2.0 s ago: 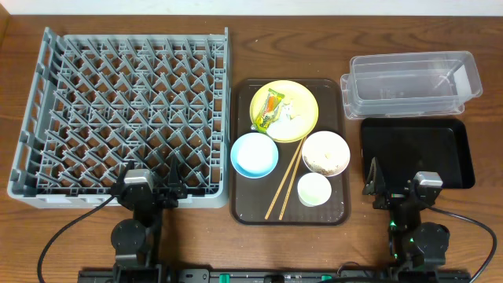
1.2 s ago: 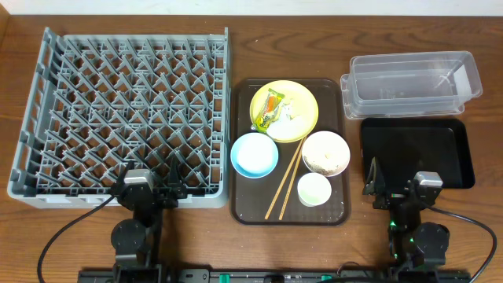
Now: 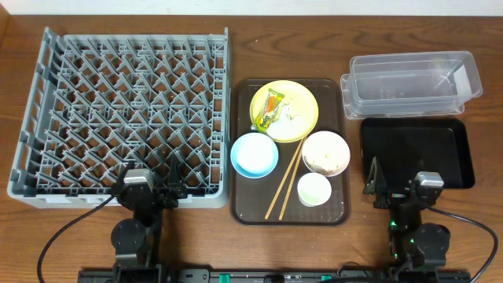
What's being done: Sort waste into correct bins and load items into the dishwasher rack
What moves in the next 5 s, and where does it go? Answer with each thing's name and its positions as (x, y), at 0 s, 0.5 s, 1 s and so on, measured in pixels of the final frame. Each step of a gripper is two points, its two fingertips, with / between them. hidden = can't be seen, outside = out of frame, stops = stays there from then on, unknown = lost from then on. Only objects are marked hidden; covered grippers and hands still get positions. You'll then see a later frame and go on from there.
crumpled white napkin: (288, 121) (288, 121) (288, 121) (288, 121) (288, 121) (288, 121) (288, 121) (288, 119) (288, 118) (321, 89) (362, 53)
robot's right gripper: (377, 158)/(418, 162) (376, 158)/(416, 161) (363, 137)/(403, 135) (341, 116)/(377, 112) (287, 111)/(313, 104) (277, 129)/(291, 127) (304, 98)/(306, 98) (355, 73)/(360, 75) (290, 117)/(304, 117) (290, 120)/(290, 120) (363, 62)/(363, 62)

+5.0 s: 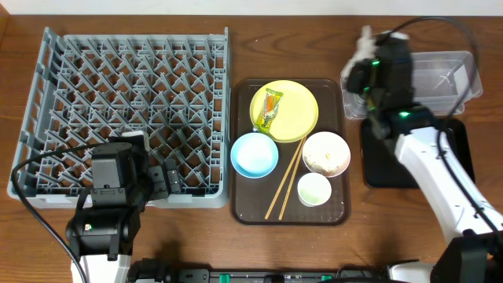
crumpled white napkin: (362, 53) (366, 70) (370, 86) (372, 93) (372, 93) hidden hidden (372, 93) stops
yellow-green snack wrapper: (269, 110) (269, 110) (269, 110) (269, 110) (269, 112) (332, 65) hidden hidden (398, 89) stops
robot's right gripper: (363, 62)/(363, 62) (388, 68)/(404, 75) (301, 87)/(323, 87) (269, 109)/(289, 110) (274, 116)/(274, 116) (337, 67)/(337, 67) (412, 67)/(421, 73) (383, 76)/(404, 85) (328, 137)/(351, 135) (314, 165)/(336, 161) (328, 189)/(339, 188)

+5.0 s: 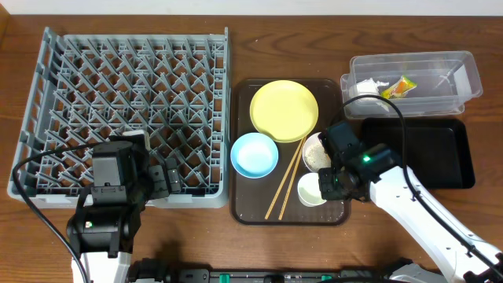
white cup: (314, 189) (308, 186) (305, 152) (277, 122) (266, 119) (263, 121) (260, 122) (259, 122) (255, 125) (256, 126) (221, 112)
robot's left gripper: (134, 170)/(175, 164) (134, 170)/(175, 164) (139, 169)/(179, 164) (199, 138)/(223, 138) (235, 128)/(237, 127) (255, 132)/(256, 135) (262, 131)/(263, 134) (263, 127)/(265, 127) (263, 122)/(266, 124) (264, 122)/(266, 125) (226, 107)/(232, 108)
robot's right gripper: (328, 189)/(339, 188) (323, 184)/(323, 184) (322, 161)/(322, 161) (298, 116)/(298, 116) (279, 112)/(279, 112) (278, 115)/(278, 115) (278, 116)/(278, 116) (278, 116)/(278, 116) (273, 119)/(273, 119) (272, 119)/(274, 116) (286, 129)/(292, 127)

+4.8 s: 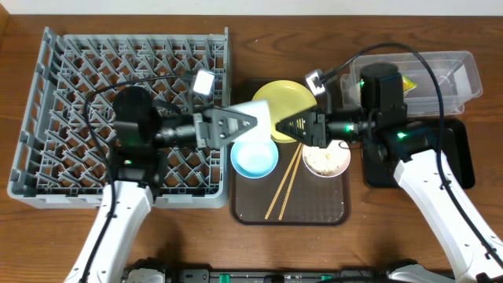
white cup: (247, 123) (183, 96) (148, 111) (149, 130) (151, 148) (153, 156) (154, 157) hidden (156, 158) stops
robot's left gripper: (253, 118)/(256, 122) (180, 95)/(189, 92) (139, 116)/(150, 103) (111, 145)/(132, 128) (134, 152)/(159, 143) (139, 159)/(164, 150) (137, 161)/(170, 151) (173, 144)/(211, 148) (246, 142)/(279, 161) (265, 166)/(275, 172) (273, 172)/(274, 172)
robot's right gripper: (276, 126)/(280, 123) (295, 131)/(302, 129) (331, 131)/(340, 129) (345, 136)/(354, 135) (353, 138)/(363, 137) (351, 138)/(365, 137) (344, 139)/(372, 137) (353, 141)/(384, 142) (365, 138)/(398, 142) stops

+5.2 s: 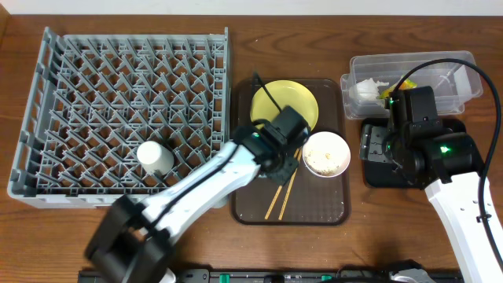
light blue bowl: hidden (222, 101) (183, 52) (193, 70) (185, 75) (181, 79) (175, 75) (182, 78) stops
robot's left gripper: (279, 169)/(280, 169) (238, 104)/(239, 104) (186, 46)/(186, 46) (193, 57)/(193, 56) (187, 61)/(186, 55) (170, 65)/(166, 48) (160, 70)/(156, 51) (167, 86)/(168, 67) (149, 77)/(159, 60) (142, 132)/(169, 113) (145, 168)/(182, 157)
robot's right gripper: (366, 140)/(399, 144) (366, 141)/(399, 146) (366, 141)/(399, 146) (366, 142)/(399, 146) (366, 142)/(399, 147) (367, 145)/(400, 149) (367, 145)/(400, 150) (367, 145)/(400, 150) (366, 144)/(400, 148) (348, 125)/(381, 128) (304, 155)/(323, 151)

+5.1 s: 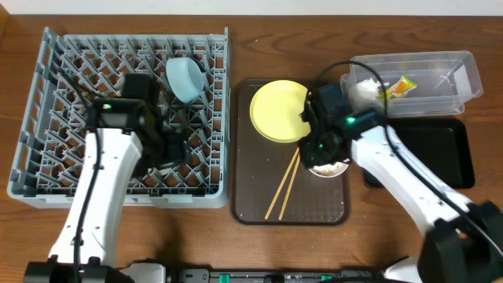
pale pink bowl: (325, 154) (325, 154) (329, 157) (371, 136) (382, 135) (384, 137) (406, 139) (429, 136) (433, 132) (428, 135) (428, 141)
rice and food scraps: (325, 158) (325, 158) (329, 161) (373, 142) (389, 144) (392, 150) (403, 156) (413, 158) (418, 159) stops
robot's right gripper: (302, 159)/(320, 155) (301, 168)/(308, 166) (306, 161)/(306, 161) (359, 128)/(359, 128) (376, 125)/(376, 125) (383, 127)/(383, 127) (409, 129)/(409, 129) (447, 127)/(447, 127) (442, 122)/(442, 122) (441, 121)/(441, 121) (441, 128)/(441, 128)

